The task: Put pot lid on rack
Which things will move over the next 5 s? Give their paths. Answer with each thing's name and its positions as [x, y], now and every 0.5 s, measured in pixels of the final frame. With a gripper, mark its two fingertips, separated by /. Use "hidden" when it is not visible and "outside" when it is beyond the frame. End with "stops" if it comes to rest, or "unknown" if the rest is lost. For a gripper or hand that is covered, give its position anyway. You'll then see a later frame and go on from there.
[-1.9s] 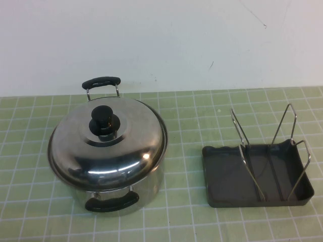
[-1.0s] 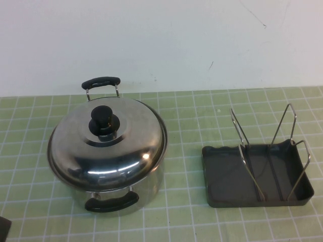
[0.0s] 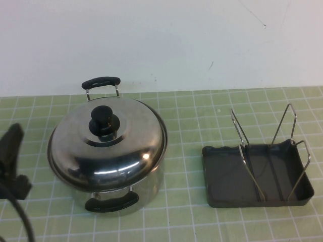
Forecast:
steel pot lid with black knob: [107, 143] [107, 143] [107, 142] [112, 109] [119, 104] [127, 108] [132, 112] [130, 115] [128, 118] [131, 112] [134, 113]
robot's left gripper: outside/[5, 128] [79, 92]/[108, 99] [106, 101]/[123, 104] [97, 63]/[112, 66] [104, 58]/[118, 59] [110, 52]/[122, 55] [112, 54]/[125, 57] [113, 59]/[126, 62] [113, 61]/[126, 65] [111, 54]/[125, 59] [117, 57]/[130, 62]
robot's right gripper: outside outside outside outside outside outside [236, 148]/[237, 147] [286, 159]/[290, 154] [259, 120]/[261, 119] [227, 87]/[227, 95] [202, 88]/[203, 96]

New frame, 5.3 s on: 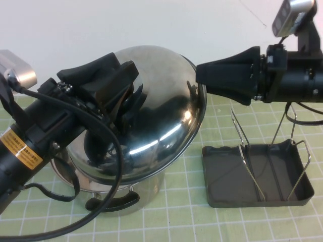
steel pot lid with black knob: [136, 115] [149, 110] [177, 80] [202, 65] [227, 96] [253, 128] [265, 141] [268, 140] stops
robot's left gripper: [118, 57]/[131, 62] [122, 65]/[135, 71] [120, 68]/[139, 75] [99, 67]/[101, 69] [89, 79]/[90, 79] [89, 80]/[89, 80] [78, 89]/[78, 89] [31, 125]/[31, 125] outside outside outside
robot's right gripper: [196, 74]/[197, 82] [166, 77]/[168, 82] [163, 76]/[163, 76] [224, 49]/[224, 48] [237, 99]/[238, 99] [236, 109]/[245, 108] [267, 97]/[277, 94] [311, 101]/[314, 98] outside outside outside

